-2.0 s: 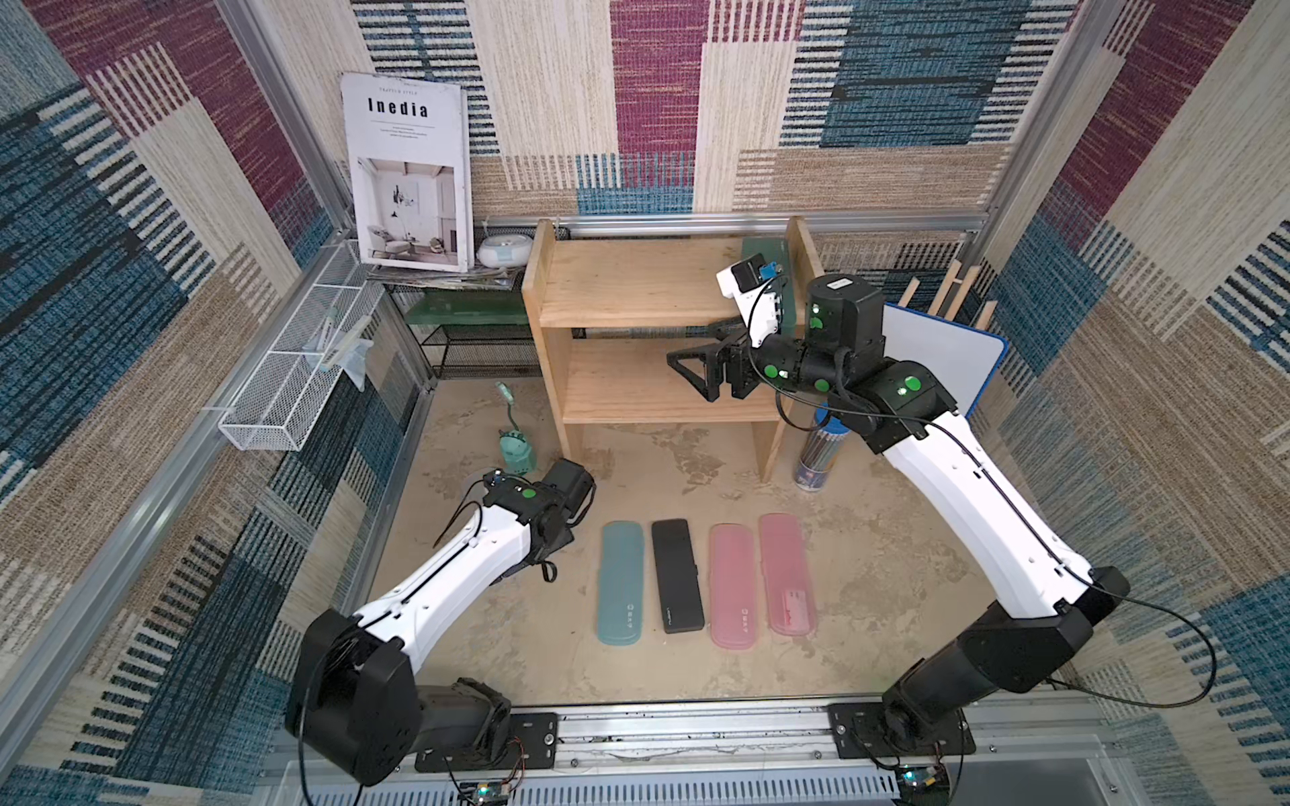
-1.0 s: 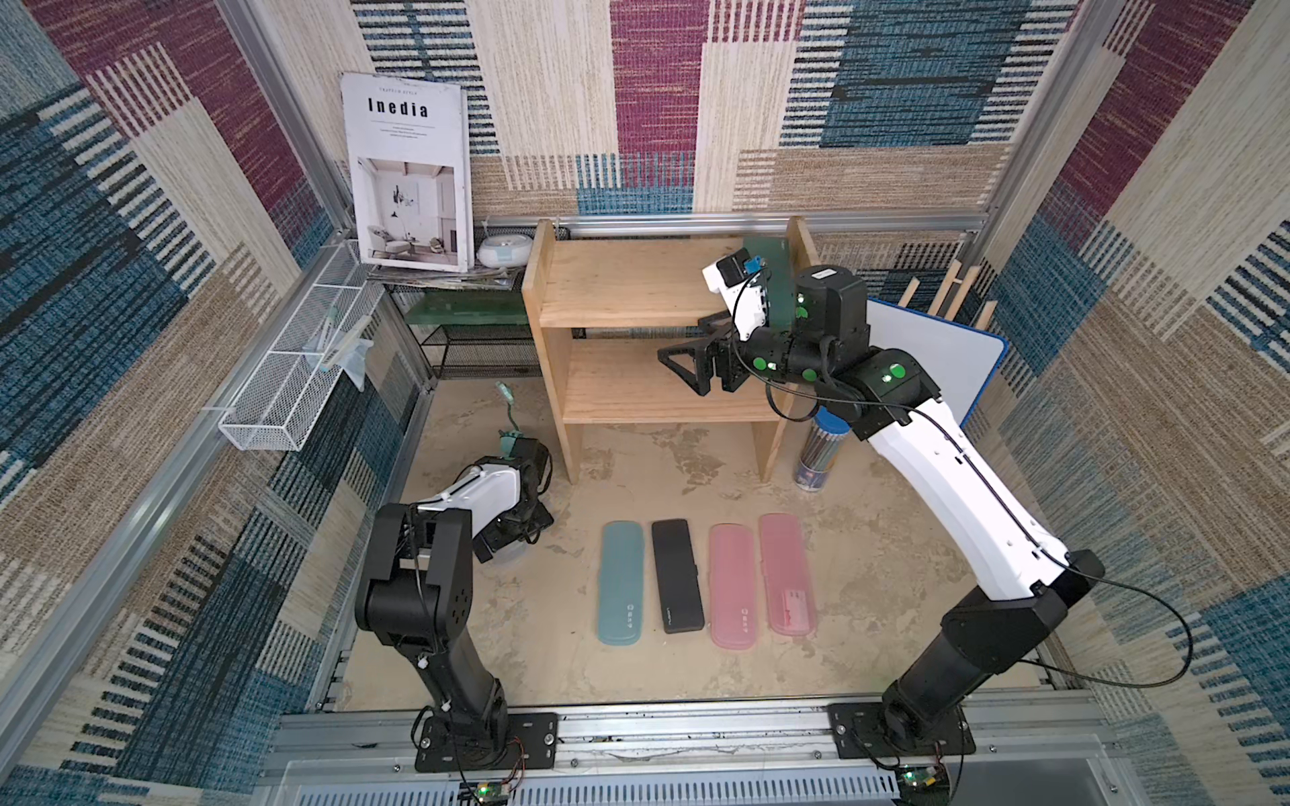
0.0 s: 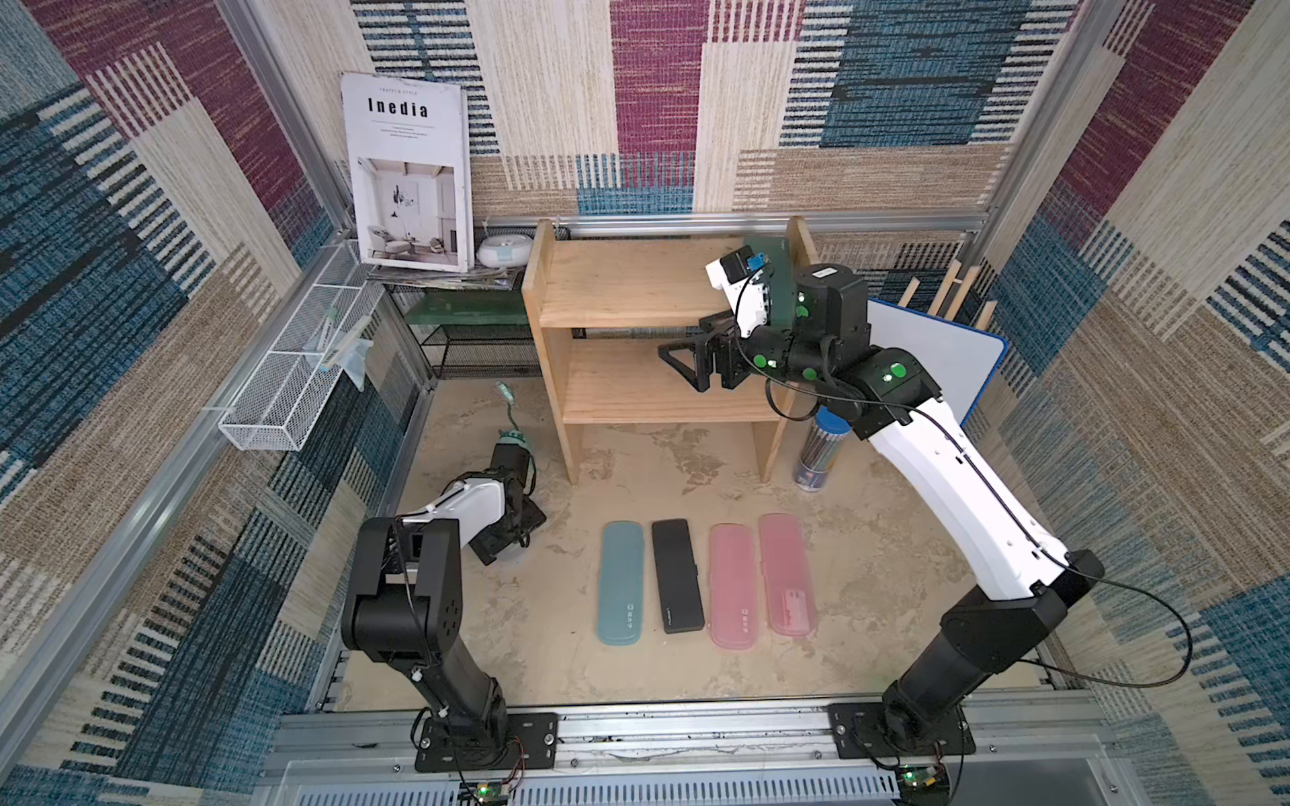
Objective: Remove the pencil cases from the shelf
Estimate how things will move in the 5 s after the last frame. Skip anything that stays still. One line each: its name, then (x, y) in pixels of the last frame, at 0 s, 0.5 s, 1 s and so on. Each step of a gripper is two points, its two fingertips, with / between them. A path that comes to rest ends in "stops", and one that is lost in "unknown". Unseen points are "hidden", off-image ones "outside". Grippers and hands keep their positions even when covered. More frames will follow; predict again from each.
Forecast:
translucent white pencil case: (496, 524) (485, 488) (494, 398) (553, 294) (646, 306) (688, 313) (699, 320) (685, 318) (689, 294) (655, 298) (633, 324)
robot's left gripper: (489, 560)/(525, 533) (479, 554)/(514, 527) (501, 453)/(535, 434) (563, 341)/(572, 341) (670, 368)/(660, 384) (696, 375)/(680, 392) (709, 389)/(694, 403) (711, 391)/(697, 407) (583, 371)/(623, 387) (550, 378)/(619, 404) (565, 362)/(636, 389)
robot's right gripper: (660, 350)/(700, 324) (660, 348)/(700, 324) (682, 307)/(702, 287) (701, 294)/(681, 276) (698, 298)/(666, 273) (720, 307)/(676, 265) (719, 308)/(675, 260) (699, 292)/(688, 283) (704, 270)/(697, 261) (665, 272)/(665, 268) (640, 302)/(646, 297)

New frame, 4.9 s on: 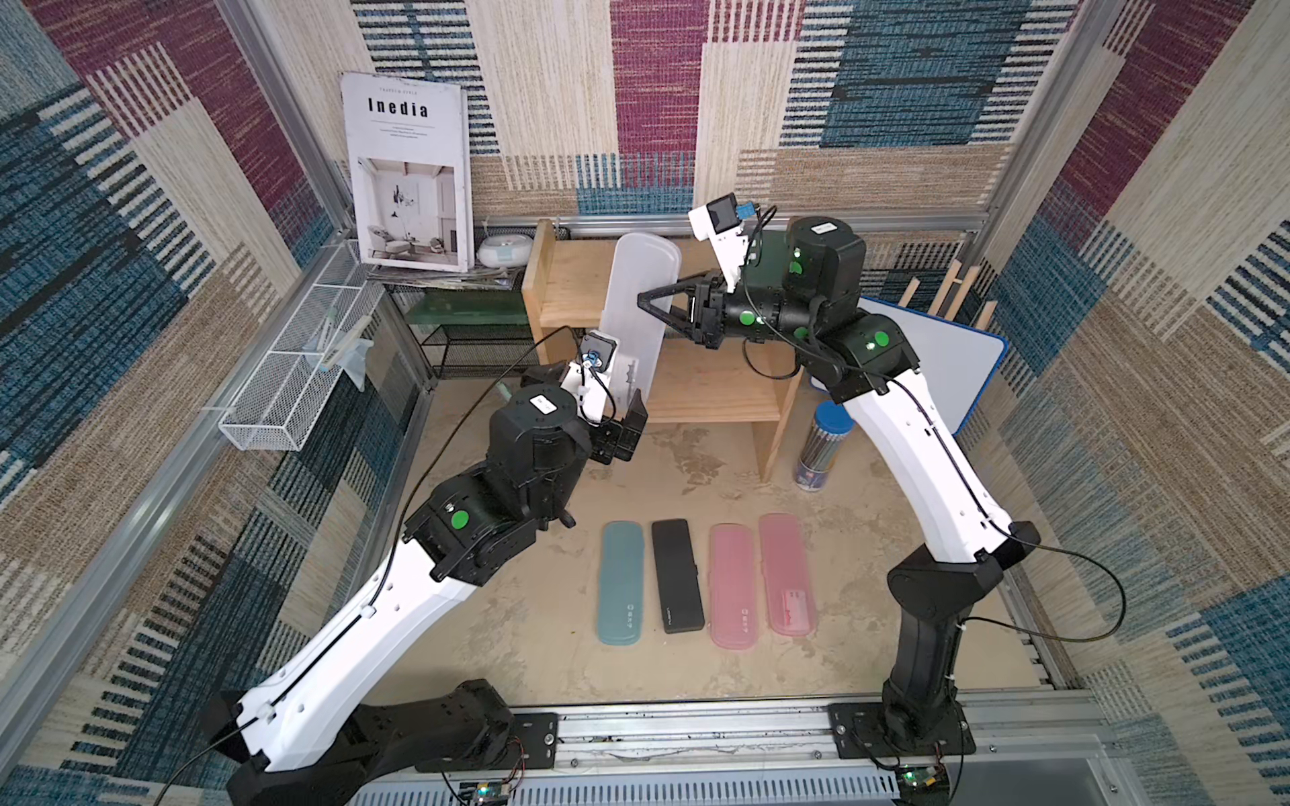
translucent white pencil case: (633, 322) (633, 330) (631, 329) (623, 336) (580, 391) (558, 519) (555, 561) (554, 586) stops
robot's left gripper: (567, 365)/(637, 394) (584, 366)/(652, 394) (583, 365)/(652, 388) (588, 372)/(640, 389) (554, 429)/(607, 437) (541, 573)/(587, 565) (534, 616)/(581, 603) (541, 582)/(596, 571) (542, 570)/(590, 560) (602, 464)/(658, 463) (681, 287)/(744, 284)
robot's right gripper: (640, 299)/(645, 294) (637, 308)/(643, 303) (636, 310)/(642, 304) (630, 320)/(635, 315) (634, 335)/(658, 314) (676, 324)/(702, 304) (691, 319)/(718, 301) (692, 321)/(718, 304) (696, 318)/(724, 303) (753, 264)/(784, 250) (807, 236)/(862, 236)

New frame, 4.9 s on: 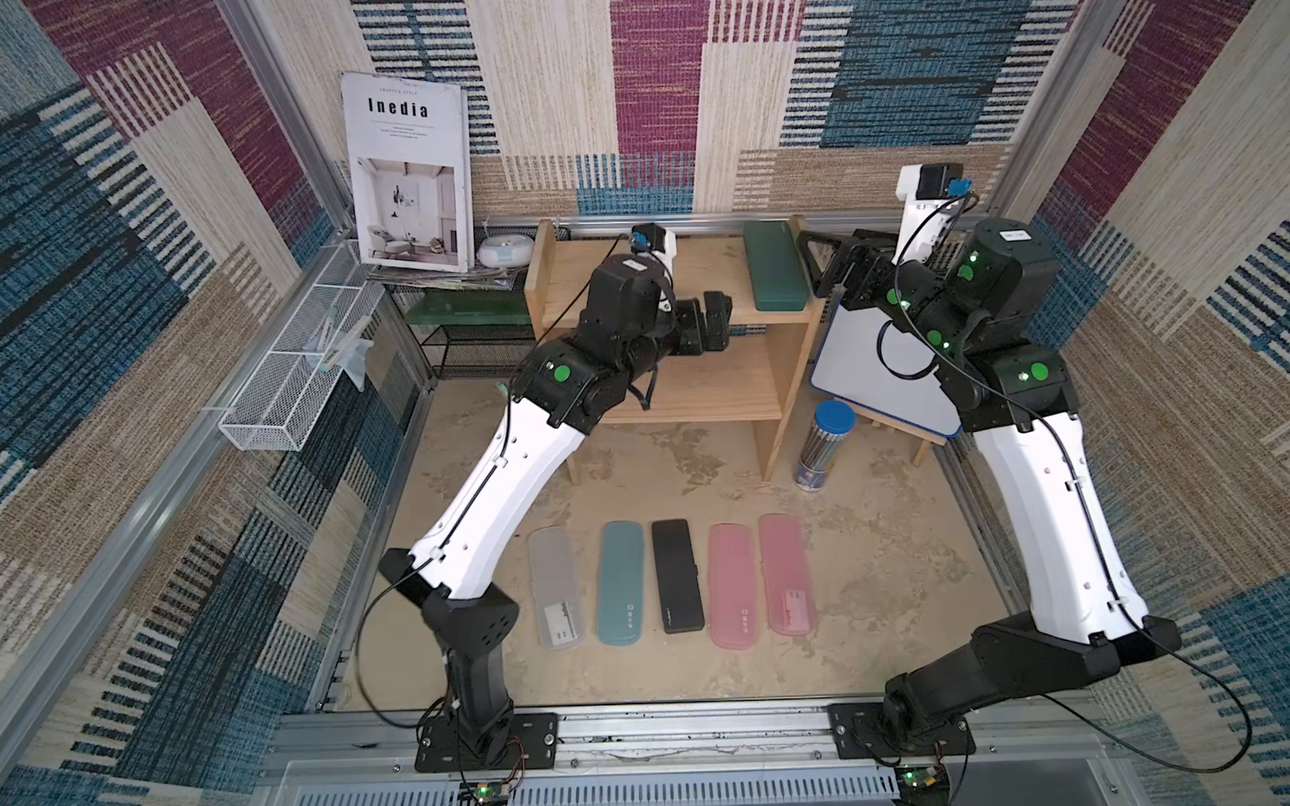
dark green pencil case: (774, 266) (774, 265) (772, 258) (770, 252) (769, 250) (768, 250) (768, 250) (766, 250) (749, 246) (742, 246) (738, 246)
robot's left gripper: (666, 308)/(730, 305) (739, 303)/(795, 304) (743, 287)/(807, 300) (671, 316)/(737, 330) (613, 332)/(682, 344) (598, 345)/(664, 358) (594, 352)/(659, 365) (587, 354)/(651, 367) stops
robot's right gripper: (799, 236)/(852, 234) (829, 251)/(889, 255) (823, 275)/(882, 278) (775, 286)/(832, 278) (706, 288)/(775, 268) (732, 255)/(806, 241) (730, 278)/(795, 264) (740, 276)/(804, 269) (713, 280)/(771, 272) (713, 288)/(772, 278) (706, 274)/(767, 268)

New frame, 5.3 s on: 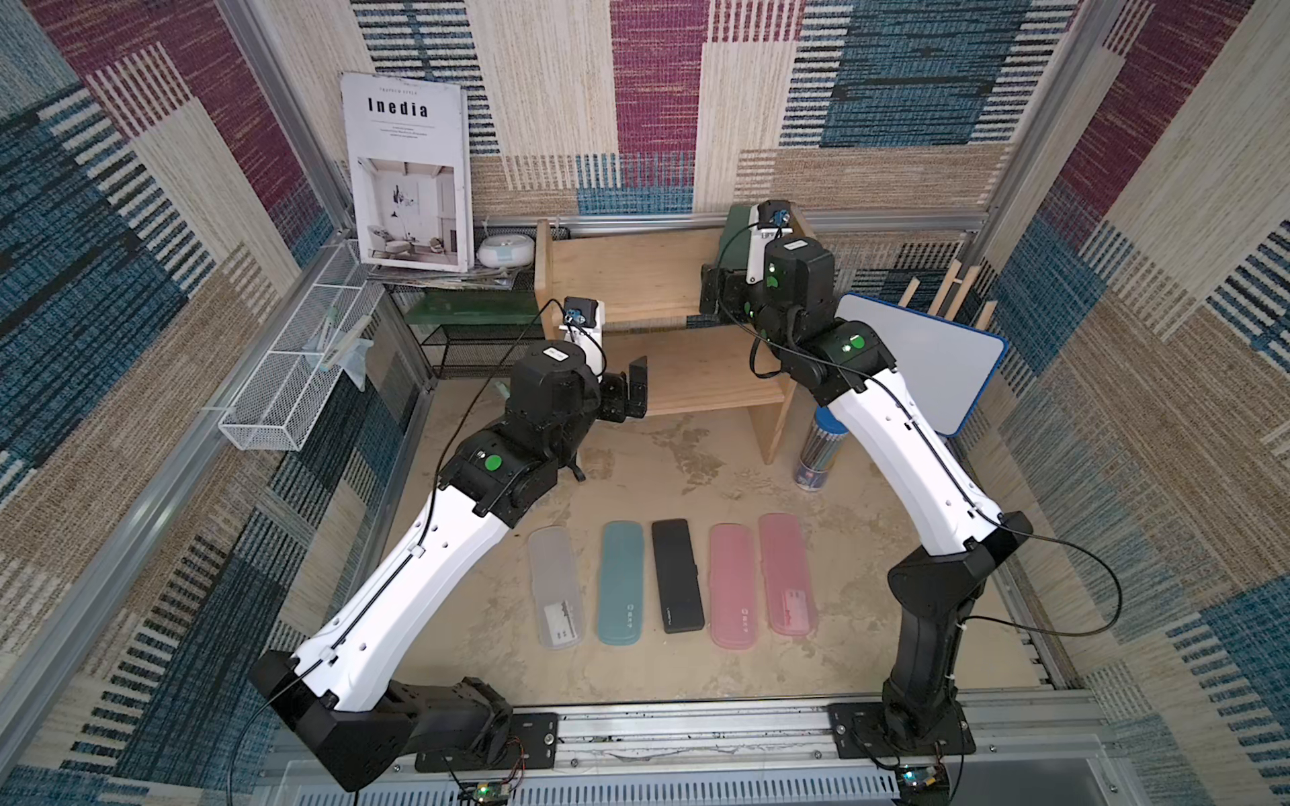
dark green pencil case: (736, 246) (728, 242) (711, 239) (694, 237) (676, 234) stops
robot's right gripper: (703, 269)/(765, 267) (696, 264)/(757, 265) (726, 275)/(755, 278) (725, 294)/(784, 291) (708, 235)/(762, 220) (702, 242)/(755, 221) (701, 245)/(750, 225) (693, 251)/(737, 229) (682, 270)/(724, 244) (692, 267)/(738, 243) (698, 248)/(743, 227)

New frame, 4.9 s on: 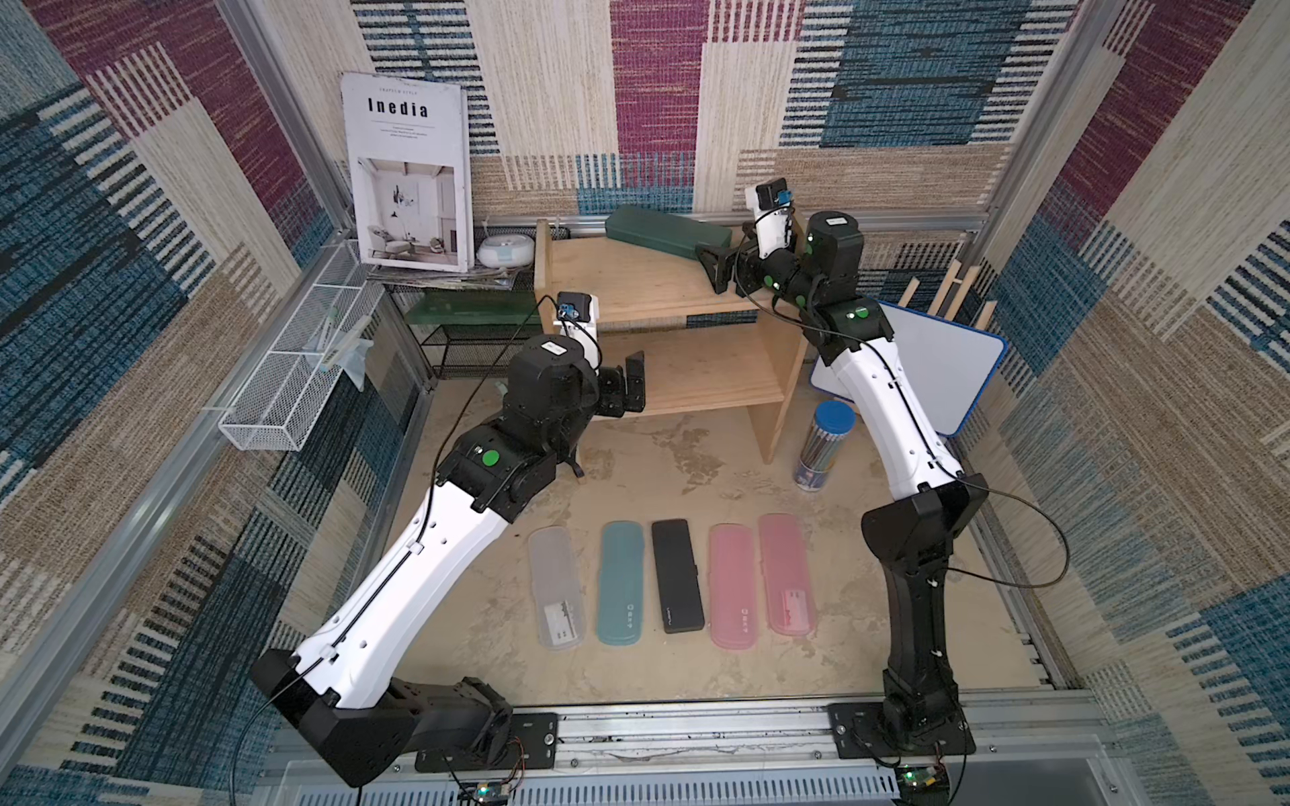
robot's right gripper: (699, 251)/(744, 230) (690, 252)/(728, 225) (675, 268)/(711, 238) (674, 281)/(709, 248) (700, 260)/(745, 231) (706, 240)/(747, 218) (684, 235)/(732, 195) (781, 193)/(843, 180) (806, 245)/(869, 241) (814, 267)/(822, 267) (818, 285)/(830, 284)

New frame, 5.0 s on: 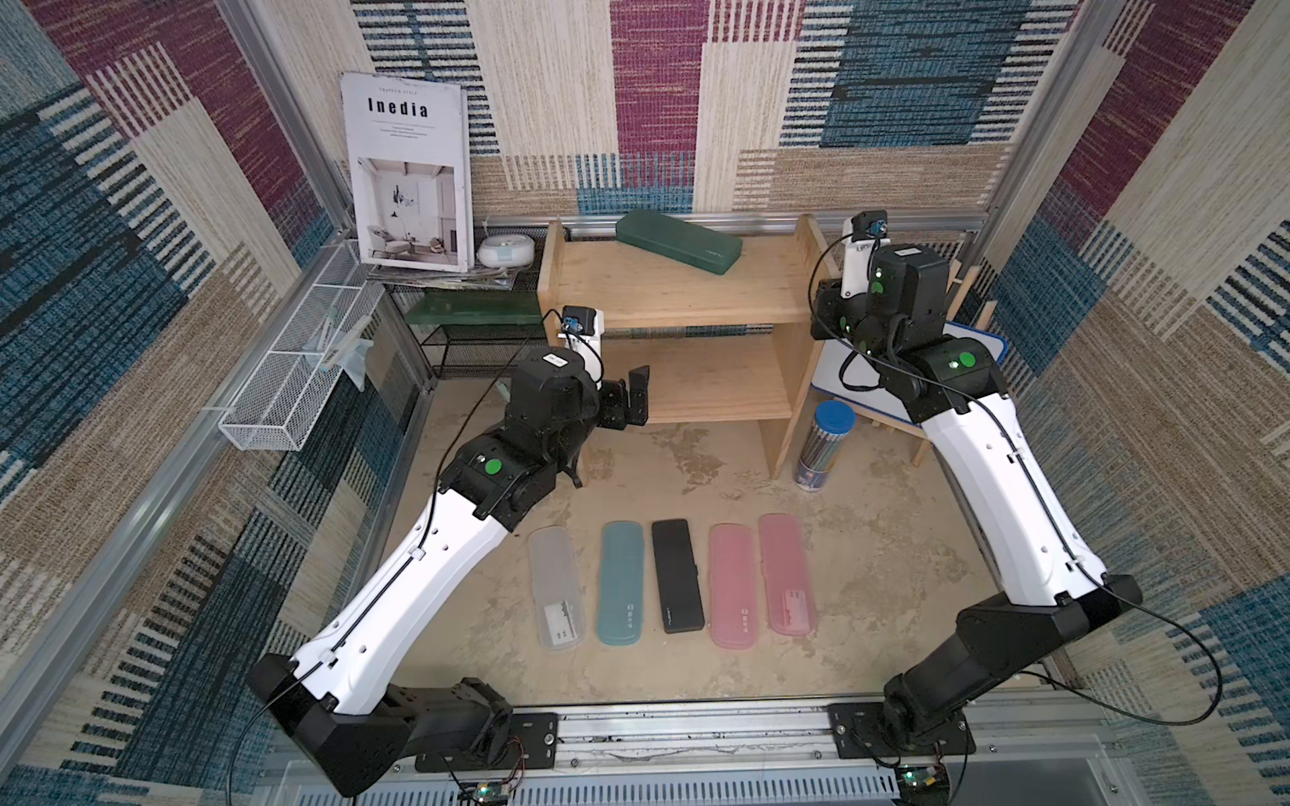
dark green pencil case: (677, 242) (675, 244) (671, 248) (671, 248) (671, 248) (670, 248) (664, 250) (670, 260) (675, 287) (691, 269) (687, 274)
robot's left gripper: (582, 363)/(646, 370) (582, 361)/(646, 368) (582, 360)/(646, 367) (578, 357)/(643, 363) (574, 358)/(640, 365) (573, 361)/(638, 368) (575, 361)/(640, 368) (566, 337)/(634, 339) (548, 294)/(584, 260) (563, 256)/(583, 216) (517, 270)/(581, 269)
robot's right gripper: (818, 285)/(830, 284) (815, 291)/(827, 291) (778, 250)/(841, 244) (702, 256)/(753, 231) (692, 263)/(741, 238) (679, 268)/(724, 245) (679, 277)/(716, 256) (686, 282)/(720, 264) (706, 318)/(744, 288) (718, 304)/(760, 269) (715, 339)/(750, 299)

